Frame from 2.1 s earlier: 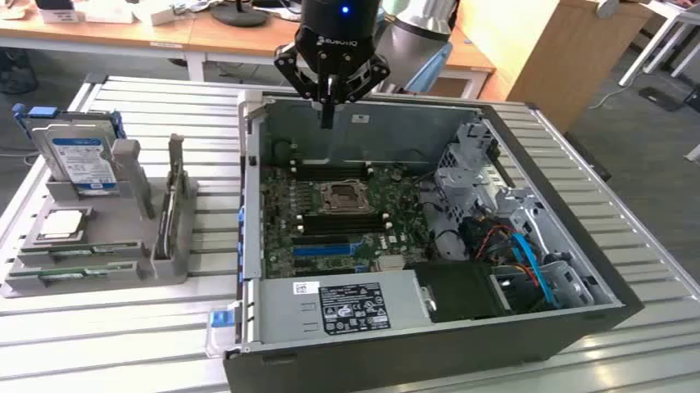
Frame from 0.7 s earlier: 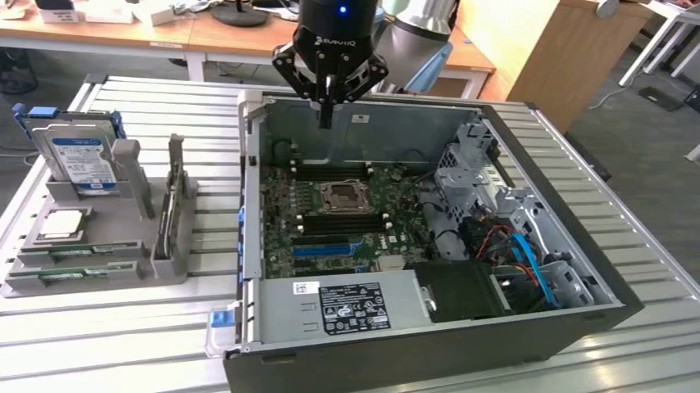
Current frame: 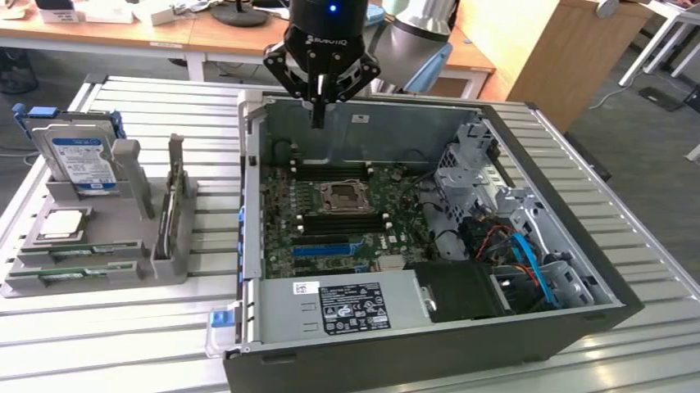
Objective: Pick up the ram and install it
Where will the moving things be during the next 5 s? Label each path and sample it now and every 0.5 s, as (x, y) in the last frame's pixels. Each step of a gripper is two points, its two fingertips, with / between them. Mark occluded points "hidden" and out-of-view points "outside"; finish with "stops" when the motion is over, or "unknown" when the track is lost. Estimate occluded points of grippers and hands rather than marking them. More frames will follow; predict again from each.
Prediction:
black robot gripper: (314, 127)/(320, 127) (306, 126)/(312, 126) (297, 125)/(303, 125) (286, 125)/(293, 125) (276, 124)/(282, 124) (265, 124)/(272, 124) (255, 123)/(261, 123) (244, 123)/(251, 123) (234, 123)/(241, 123) (223, 122)/(230, 122) (211, 120)/(219, 120)

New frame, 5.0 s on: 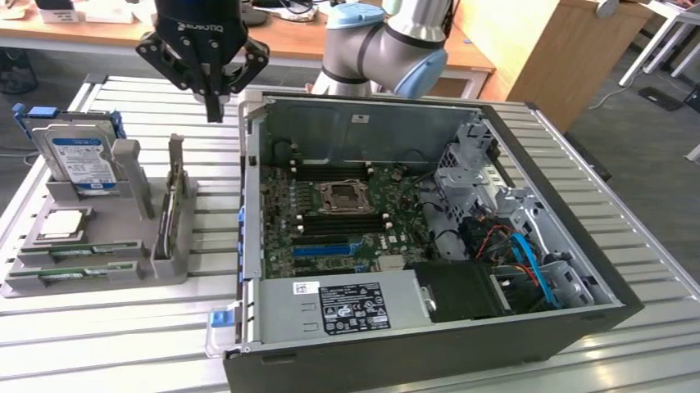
black robot gripper: (211, 120)/(219, 120) (198, 119)/(206, 119) (185, 117)/(193, 117) (172, 116)/(179, 116) (159, 115)/(166, 115) (145, 114)/(153, 114) (131, 113)/(138, 113) (115, 112)/(122, 112) (100, 112)/(108, 112) (87, 111)/(95, 111) (75, 110)/(82, 110)

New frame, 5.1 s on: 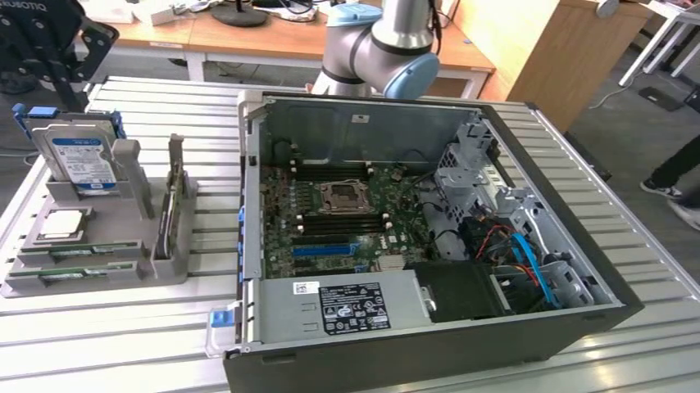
black robot gripper: (72, 110)/(80, 110) (65, 110)/(72, 110) (57, 110)/(65, 110) (50, 109)/(57, 109) (47, 112)/(54, 112) (45, 115)/(52, 115) stops

